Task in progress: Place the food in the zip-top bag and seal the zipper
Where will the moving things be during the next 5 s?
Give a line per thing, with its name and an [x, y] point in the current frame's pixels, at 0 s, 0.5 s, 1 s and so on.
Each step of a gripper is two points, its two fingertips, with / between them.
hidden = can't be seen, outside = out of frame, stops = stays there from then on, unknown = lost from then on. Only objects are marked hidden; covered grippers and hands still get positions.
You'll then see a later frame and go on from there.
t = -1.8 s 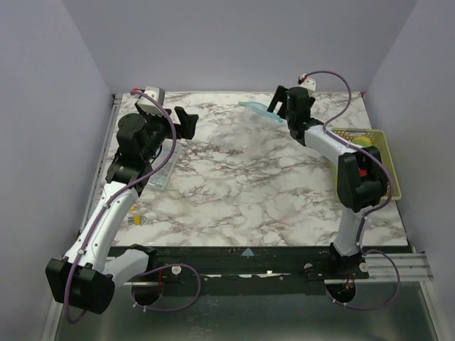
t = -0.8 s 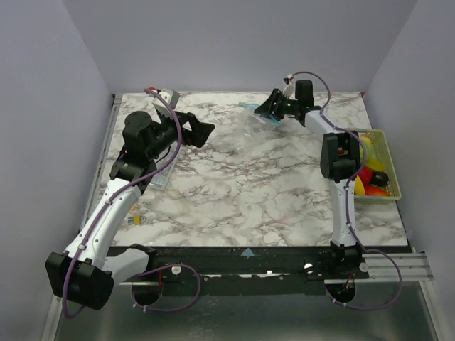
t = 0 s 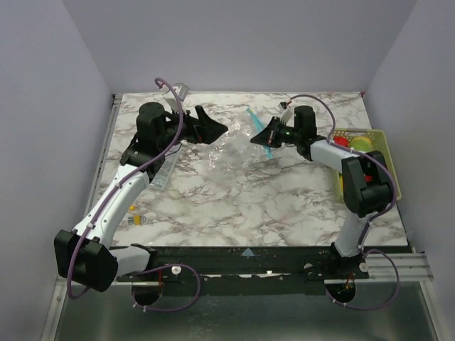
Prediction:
clear zip-top bag with blue zipper: [238, 146] [227, 167] [217, 177] [213, 178] [211, 178] [210, 178] [212, 177] [215, 175] stops
robot's left gripper: [209, 124]/[227, 127] [214, 134]/[233, 131] [206, 140]/[225, 140] [212, 146]/[232, 150] [219, 151]/[229, 155] [222, 152]/[223, 152] [223, 152]/[223, 152] [227, 155]/[228, 155] [230, 156]/[230, 156] [229, 155]/[229, 155] [221, 153]/[227, 155]
robot's right gripper: [251, 141]/[251, 141] [236, 166]/[236, 166] [227, 171]/[227, 171] [220, 172]/[220, 172] [215, 172]/[215, 172] [219, 177]/[233, 173] [236, 156]/[262, 162] [244, 159]/[268, 160] [238, 144]/[250, 146] [240, 155]/[241, 155] [241, 154]/[241, 154]

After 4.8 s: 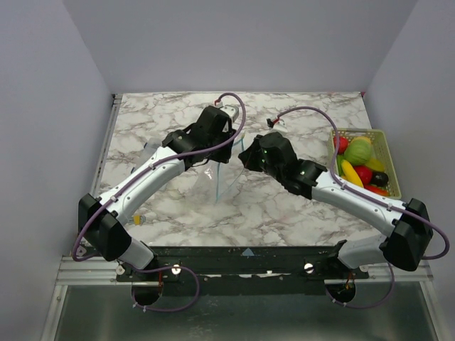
robot's left gripper: [222, 152]/[230, 155] [220, 152]/[221, 153] [224, 154]/[224, 154] [226, 157]/[227, 157] [226, 160]/[226, 160] [220, 163]/[220, 164] [221, 162]/[221, 162] [223, 163]/[223, 163] [225, 165]/[226, 166] [227, 167]/[228, 167] [229, 168]/[229, 168]
robot's right gripper: [240, 155]/[240, 155] [247, 153]/[247, 153] [257, 156]/[257, 156] [242, 152]/[267, 153] [306, 140]/[329, 154] [340, 165]/[363, 177] [345, 177]/[360, 182] [354, 170]/[356, 171] [344, 173]/[359, 177] [349, 176]/[366, 180] [361, 177]/[369, 178]

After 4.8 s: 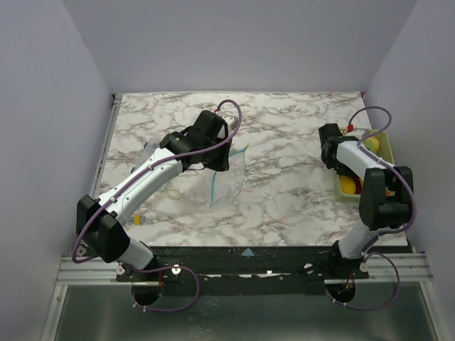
clear zip-top bag with blue zipper: [217, 179] [217, 179] [217, 178] [217, 178] [220, 178] [222, 180] [224, 179] [223, 180] [227, 173] [234, 181] [227, 179]
yellow banana: hidden hidden hidden [304, 126] [274, 149] [246, 159] [239, 176] [227, 188] [229, 191] [231, 201] [225, 198]
round red tomato: [361, 179] [361, 173] [362, 170] hidden [363, 169] [363, 169] [363, 169] [363, 169] [363, 169] [363, 169] hidden
robot's left gripper: [228, 168]/[229, 168] [229, 168]/[229, 168] [228, 166]/[229, 166] [228, 166]/[228, 166] [230, 166]/[231, 166] [235, 168]/[235, 168] [234, 167]/[234, 167] [233, 167]/[234, 167] [229, 158]/[229, 158] [234, 170]/[235, 170] [228, 160]/[228, 160]
robot's right gripper: [357, 176]/[369, 178] [365, 170]/[370, 170] [371, 147]/[376, 149] [310, 131]/[314, 132] [279, 153]/[279, 151] [248, 162]/[248, 160] [240, 169]/[244, 159] [238, 160]/[249, 154] [254, 156]/[270, 154] [263, 153]/[283, 155] [330, 142]/[347, 156]

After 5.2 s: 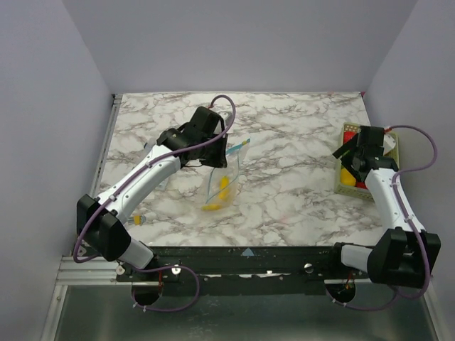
bright yellow lemon: [348, 177] [348, 177] [348, 178] [345, 169] [302, 160] [237, 168] [232, 168] [220, 183] [208, 200] stops
robot's right gripper: [339, 156]/[353, 171] [345, 170]/[356, 184] [346, 169]/[356, 182] [352, 165]/[362, 177] [314, 142]/[322, 148] [234, 172]/[234, 164] [238, 167]/[240, 161] [237, 165]/[244, 158] [249, 157]/[261, 153] [299, 140]/[317, 147] [348, 151]/[364, 166]

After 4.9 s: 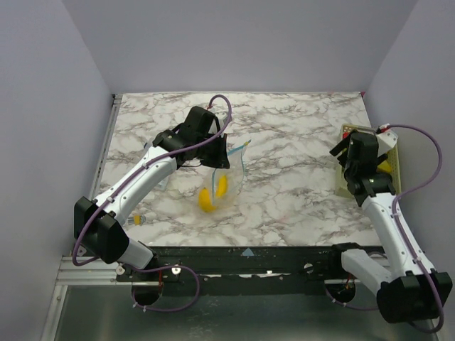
yellow banana: [218, 191] [218, 191] [218, 191] [219, 192] [215, 196] [214, 195] [215, 192] [212, 189] stops
green pepper: hidden [346, 160] [346, 160] [345, 159] [348, 164] [343, 156] [274, 148] [228, 172] [233, 173] [231, 167] [222, 163]
robot's left gripper: [229, 166]/[229, 166] [229, 166]/[229, 166] [229, 166]/[229, 166] [229, 166]/[230, 166] [230, 169]/[230, 169] [227, 166]/[228, 166] [227, 162]/[227, 162] [224, 165]/[224, 165] [224, 160]/[224, 161] [224, 161]/[224, 161] [216, 160]/[217, 160]
robot's right gripper: [341, 146]/[358, 160] [350, 156]/[362, 168] [344, 152]/[354, 164] [345, 154]/[349, 159] [350, 161]/[355, 166] [353, 151]/[358, 156] [271, 145]/[275, 147] [231, 166]/[234, 171] [237, 169]/[240, 175] [229, 160]/[234, 165] [221, 160]/[227, 164]

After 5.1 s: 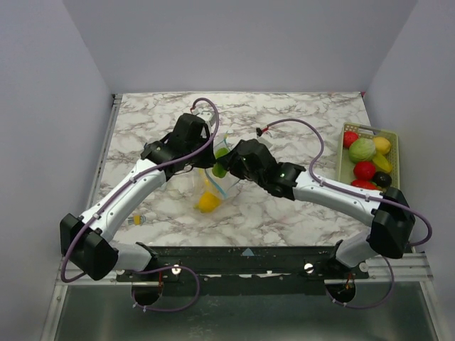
clear zip-top bag with blue zipper: [216, 176] [215, 174] [217, 172] [223, 175] [234, 179] [228, 176] [210, 171] stops
yellow banana: [209, 189] [210, 183] [212, 181] [224, 184] [245, 190] [238, 185] [214, 177] [215, 183] stops
bright yellow lemon: [208, 202] [207, 194] [208, 190] [219, 199] [237, 207] [228, 205] [201, 195] stops
green pepper: [221, 163] [225, 168] [221, 177] [227, 184] [239, 191] [230, 188] [206, 179] [209, 183] stops
round red tomato: [364, 170] [364, 170] [364, 170] [364, 170] [364, 170] [364, 170] [364, 170] [364, 170] [363, 170] [361, 169] [359, 153]
robot's right gripper: [220, 161]/[227, 165] [227, 169]/[234, 172] [213, 159]/[227, 162] [226, 164]/[235, 166] [220, 155]/[226, 156] [270, 129]/[277, 132] [358, 155]/[368, 164] [360, 162]/[380, 173] [355, 161]/[377, 171] [357, 163]/[371, 169] [342, 139]/[356, 147]

